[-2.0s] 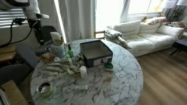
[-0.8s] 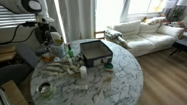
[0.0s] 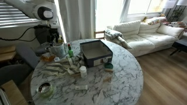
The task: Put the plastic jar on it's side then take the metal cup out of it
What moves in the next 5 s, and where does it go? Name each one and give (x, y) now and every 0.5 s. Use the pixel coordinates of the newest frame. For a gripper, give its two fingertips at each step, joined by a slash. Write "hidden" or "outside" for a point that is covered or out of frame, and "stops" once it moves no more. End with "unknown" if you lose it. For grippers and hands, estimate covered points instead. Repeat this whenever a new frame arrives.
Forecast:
clear plastic jar: (59, 50) (59, 50) (59, 50) (59, 50) (59, 50) (59, 50) (60, 50) (60, 49) (59, 45) (57, 42) (55, 41)
metal cup: (59, 50) (59, 50) (59, 50) (59, 50) (59, 50) (59, 50) (60, 49) (60, 49) (59, 44) (57, 42) (55, 41)
gripper: (52, 46)/(57, 43) (56, 45)/(61, 41) (57, 45)/(63, 41) (60, 45)/(66, 41) (60, 45)/(67, 41) (62, 45)/(67, 43) (64, 44)/(65, 44) (63, 43)/(64, 42) (62, 39)/(62, 39) (60, 33)/(61, 33) (56, 35)/(57, 35)

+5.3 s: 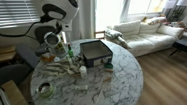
clear plastic jar: (53, 40) (53, 39) (51, 37) (54, 40) (56, 44) (55, 46) (55, 48) (55, 49) (57, 52) stops
metal cup: (53, 40) (53, 39) (51, 37) (54, 41) (57, 44) (56, 47) (56, 49) (56, 51) (58, 54) (58, 55) (57, 55)
gripper: (56, 35)/(57, 35) (56, 33)/(56, 33) (54, 32)/(54, 31) (54, 32)/(54, 32) (59, 39)/(59, 39) (58, 42)/(58, 42) (57, 45)/(58, 44) (58, 47)/(58, 46) (60, 52)/(61, 51) (62, 53)/(62, 53) (61, 54)/(61, 54)

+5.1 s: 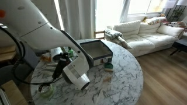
clear plastic jar: (57, 54) (58, 56) (59, 58) (60, 59) stops
metal cup: (57, 55) (58, 57) (60, 60) (60, 61) (61, 62) stops
gripper: (60, 54)/(61, 54) (61, 55)/(61, 55) (62, 59)/(62, 58) (64, 60)/(65, 59) (65, 59)/(67, 53) (68, 58)/(70, 49) (73, 60)/(76, 50) (68, 64)/(74, 55) (62, 67)/(69, 59) (62, 69)/(68, 61) (61, 70)/(67, 64)

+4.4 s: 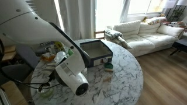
clear plastic jar: (61, 59) (61, 59) (61, 59) (61, 59) (61, 59) (61, 60) (61, 61) (61, 63) (61, 64) (61, 65) (61, 66)
metal cup: (61, 62) (62, 62) (62, 62) (62, 62) (61, 62) (61, 63) (62, 65) (62, 68) (61, 70) (61, 71) (66, 72)
gripper: (62, 68)/(69, 60) (61, 71)/(68, 63) (62, 69)/(65, 65) (60, 70)/(67, 64) (63, 67)/(65, 65) (65, 64)/(65, 63) (67, 63)/(67, 63) (67, 63)/(68, 63) (66, 67)/(67, 66) (64, 68)/(65, 67) (67, 69)/(67, 69)

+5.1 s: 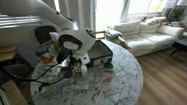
metal cup: (67, 72) (70, 73) (72, 73) (71, 74) (71, 75) stops
gripper: (68, 69)/(68, 69) (72, 69)/(72, 69) (72, 69)/(72, 68) (72, 68)/(72, 68) (71, 70)/(71, 70) (70, 71)/(70, 70) (71, 70)/(70, 67) (70, 66)/(69, 59) (63, 61)/(65, 52) (53, 60)/(57, 51) (52, 68)/(55, 58)

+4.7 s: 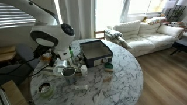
clear plastic jar: (60, 67) (60, 67) (60, 66) (60, 66) (59, 65) (57, 65) (56, 59) (55, 53) (51, 53) (45, 57) (37, 63)
gripper: (51, 65)/(55, 55) (55, 69)/(57, 59) (60, 67)/(60, 59) (61, 64)/(61, 61) (62, 60)/(62, 59) (58, 61)/(58, 60) (57, 62)/(57, 61) (57, 48)/(57, 47) (51, 46)/(51, 46) (42, 48)/(42, 47) (38, 55)/(38, 54)

